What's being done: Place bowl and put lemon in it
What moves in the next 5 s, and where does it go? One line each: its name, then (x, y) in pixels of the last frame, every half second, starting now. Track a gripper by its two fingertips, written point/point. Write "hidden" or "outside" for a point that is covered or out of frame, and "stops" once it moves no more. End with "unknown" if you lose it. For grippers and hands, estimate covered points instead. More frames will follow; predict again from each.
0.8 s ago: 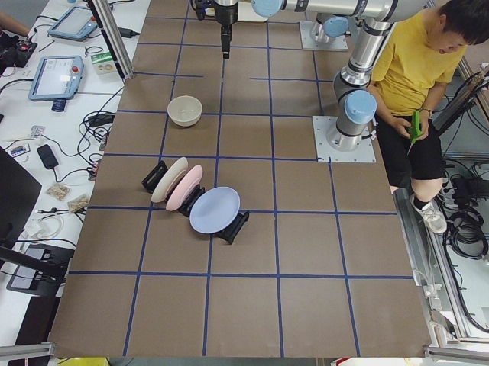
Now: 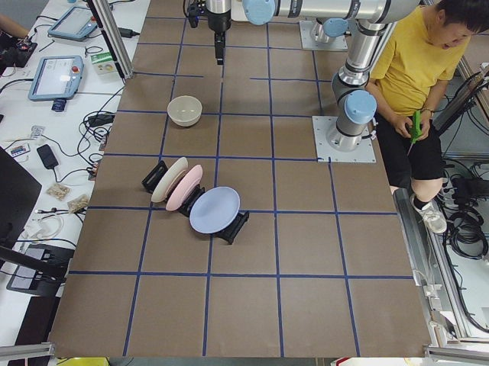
cream bowl: (184, 111) (184, 111) (184, 111) (184, 111) (185, 108) (187, 104) (188, 100) (205, 70) (216, 64) (218, 68) (219, 69)
right black gripper: (220, 65)/(220, 61) (200, 95)/(200, 90) (181, 126)/(180, 120) (177, 133)/(178, 127) (180, 129)/(181, 124) (183, 122)/(185, 119) (186, 115)/(189, 114) (206, 83)/(208, 82) (218, 76)/(220, 74) stops

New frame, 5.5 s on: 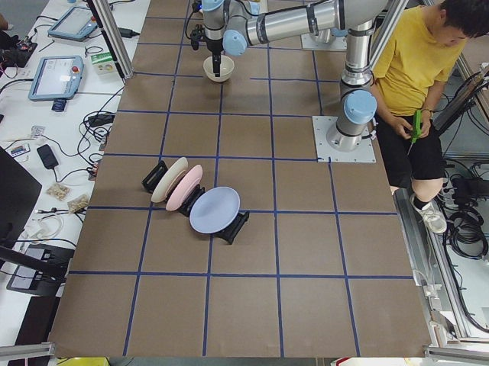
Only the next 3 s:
right black gripper: (217, 77)/(217, 72) (223, 66)/(223, 62) (226, 61)/(226, 58) stops
left black gripper: outside (213, 66)/(225, 62) (215, 68)/(224, 63) (218, 72)/(223, 66) (220, 74)/(222, 67) outside outside

